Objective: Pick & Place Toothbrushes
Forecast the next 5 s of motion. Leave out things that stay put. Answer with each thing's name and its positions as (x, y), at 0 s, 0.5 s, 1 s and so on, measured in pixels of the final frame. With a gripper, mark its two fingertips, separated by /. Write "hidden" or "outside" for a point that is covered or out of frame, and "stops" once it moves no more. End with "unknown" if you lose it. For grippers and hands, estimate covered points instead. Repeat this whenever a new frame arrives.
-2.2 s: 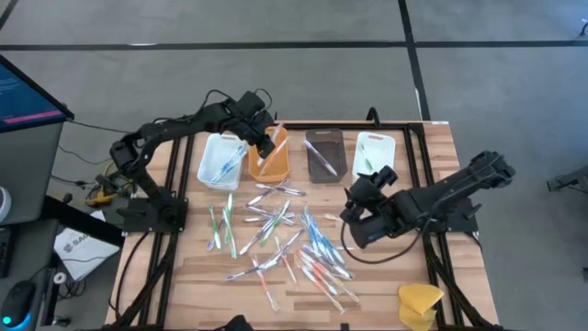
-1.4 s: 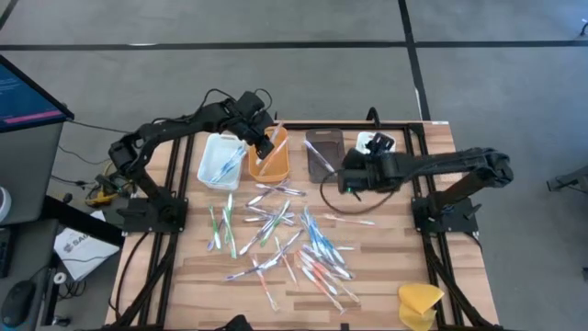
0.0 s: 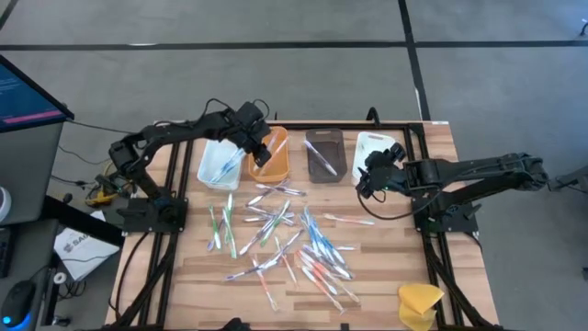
robot's left gripper: (268, 155)/(268, 156) (269, 155)/(270, 157) (268, 151)/(272, 156) (266, 137)/(270, 145) (272, 166)/(272, 176) (254, 182)/(252, 192) stops
robot's right gripper: (358, 167)/(369, 155) (358, 167)/(369, 155) (358, 167)/(368, 156) (354, 181)/(363, 168) (356, 210)/(362, 196) (358, 219)/(363, 205) (339, 230)/(343, 216) (320, 237)/(326, 223) (319, 234)/(325, 221) (319, 237)/(325, 223) (315, 238)/(321, 225)

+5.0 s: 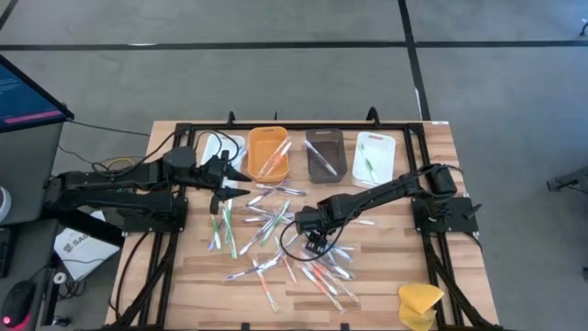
blue toothbrush: (330, 246) (330, 246) (331, 246) (331, 246) (331, 244) (330, 237) hidden hidden hidden (276, 231) (269, 223)
robot's left gripper: (252, 182)/(250, 192) (252, 182)/(250, 192) (252, 182)/(250, 192) (252, 182)/(250, 192) (252, 182)/(250, 192) (252, 182)/(250, 192) (252, 182)/(251, 192) (256, 189)/(254, 199) (255, 208)/(250, 218) (262, 217)/(258, 227) (279, 215)/(274, 231)
robot's right gripper: (315, 238)/(321, 225) (314, 243)/(320, 229) (314, 242)/(320, 228) (314, 241)/(319, 227) (314, 240)/(318, 230) (316, 232)/(317, 231) (316, 225)/(316, 225) (305, 217)/(305, 216) (268, 235)/(268, 235) (259, 233)/(259, 232) (259, 229)/(259, 229)

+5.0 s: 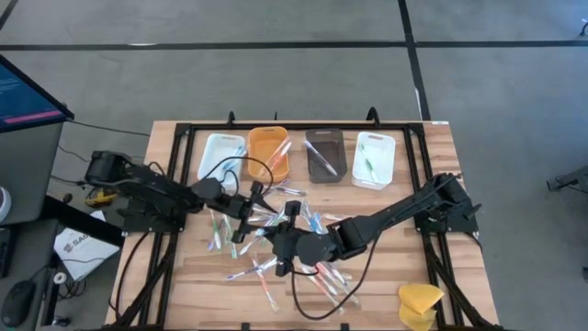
blue toothbrush: (269, 223) (270, 223) (270, 222) (272, 222) (269, 213) (256, 195) (241, 166) (232, 147) (225, 148) (222, 153) (223, 156)
robot's left gripper: (279, 215)/(274, 231) (281, 224)/(274, 240) (281, 226)/(278, 233) (281, 226)/(280, 228) (283, 219)/(282, 221) (261, 192)/(261, 195) (244, 159)/(245, 162) (237, 146)/(238, 148) (222, 149)/(223, 151) (223, 153)/(224, 155) (221, 157)/(222, 158)
robot's right gripper: (259, 229)/(259, 229) (259, 227)/(259, 227) (259, 225)/(259, 225) (265, 230)/(266, 221) (321, 227)/(328, 211) (372, 209)/(378, 201) (355, 207)/(358, 203) (347, 212)/(348, 211) (343, 224)/(343, 224) (338, 221)/(338, 221) (337, 224)/(337, 224)

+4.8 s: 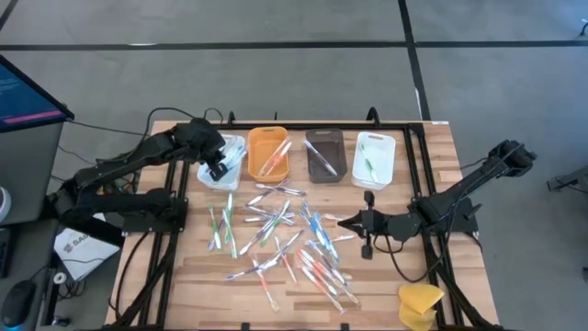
robot's left gripper: (222, 155)/(223, 157) (221, 159)/(222, 160) (220, 159)/(221, 160) (222, 159)/(223, 161) (222, 156)/(226, 160) (227, 148)/(232, 156) (246, 193)/(245, 204) (260, 220)/(256, 231) (263, 207)/(260, 220) (260, 216)/(256, 232) (241, 219)/(233, 232)

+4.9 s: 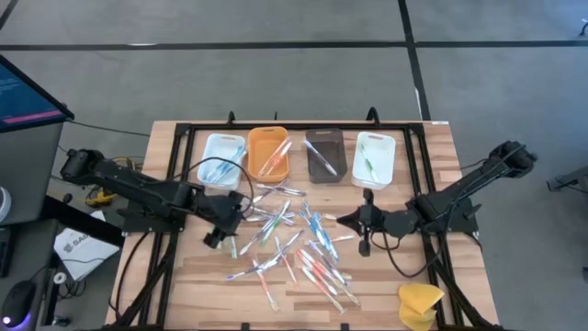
green toothbrush: (230, 233) (230, 233) (230, 233) (230, 233) (229, 233) (229, 234) (228, 235) (227, 238) (232, 235) (243, 232) (253, 227)
green toothbrush: (215, 227) (215, 227) hidden hidden hidden hidden hidden hidden (203, 226) stops
robot's left gripper: (244, 221)/(236, 234) (238, 230)/(229, 242) (238, 234)/(229, 245) (239, 233)/(230, 245) (239, 233)/(230, 245) (238, 233)/(229, 245) (234, 235)/(225, 246) (231, 242)/(230, 243) (238, 239)/(238, 240) (248, 232)/(247, 233) (265, 233)/(265, 234)
robot's right gripper: (336, 221)/(336, 220) (335, 213)/(335, 212) (335, 213)/(335, 212) (335, 213)/(335, 212) (335, 213)/(335, 212) (335, 213)/(335, 212) (335, 213)/(335, 212) (335, 213)/(335, 212) (330, 216)/(330, 216) (317, 222)/(317, 219) (313, 225)/(314, 214)

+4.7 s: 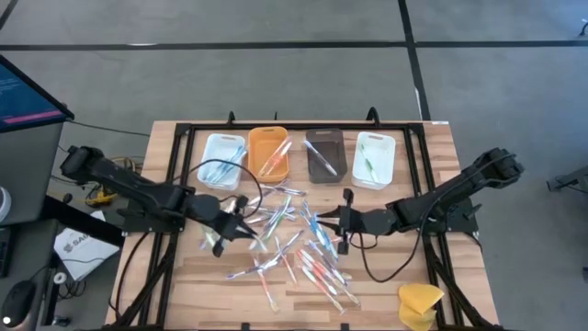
green toothbrush: (248, 231) (256, 224) (265, 217) (273, 210) (273, 209) (275, 208) (295, 199) (334, 178) (374, 156) (380, 147) (378, 153)
robot's left gripper: (257, 235)/(257, 236) (272, 228)/(272, 230) (280, 218)/(280, 219) (282, 210)/(281, 212) (282, 210)/(281, 212) (282, 210)/(282, 212) (284, 205)/(283, 214) (285, 206)/(283, 219) (270, 202)/(268, 215) (263, 199)/(262, 212) (261, 196)/(261, 209)
robot's right gripper: (316, 222)/(316, 218) (309, 230)/(310, 212) (287, 224)/(290, 204) (271, 225)/(274, 204) (270, 221)/(272, 207) (272, 211)/(272, 210) (296, 202)/(296, 202) (343, 188)/(343, 187) (380, 145)/(380, 144) (376, 130)/(377, 130) (372, 139)/(373, 139)

